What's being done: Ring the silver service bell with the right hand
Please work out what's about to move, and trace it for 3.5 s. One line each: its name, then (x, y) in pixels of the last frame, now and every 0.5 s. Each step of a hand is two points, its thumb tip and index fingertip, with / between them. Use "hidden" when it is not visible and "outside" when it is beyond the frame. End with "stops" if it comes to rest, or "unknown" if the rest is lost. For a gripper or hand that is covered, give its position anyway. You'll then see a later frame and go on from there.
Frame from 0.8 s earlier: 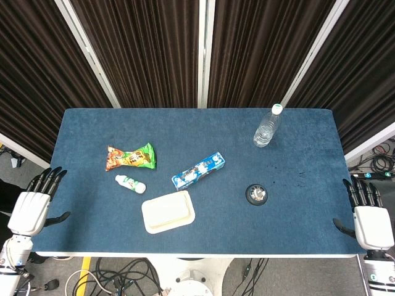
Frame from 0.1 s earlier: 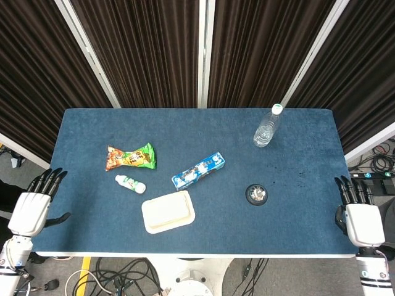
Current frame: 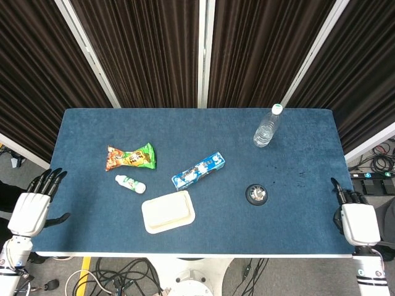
left robot hand: (70, 214)/(67, 171) (68, 214)/(65, 172) (62, 214)/(59, 172) (62, 214)/(57, 172) (61, 213)/(57, 171) (61, 213)/(56, 171) (62, 213)/(58, 171) (66, 213)/(61, 171)
right robot hand: (341, 210)/(332, 179) (289, 213)/(274, 188) (276, 212)/(261, 189) (275, 210)/(261, 188) (275, 210)/(260, 188) (275, 211)/(260, 190) (285, 208)/(271, 182) (344, 212)/(335, 181)

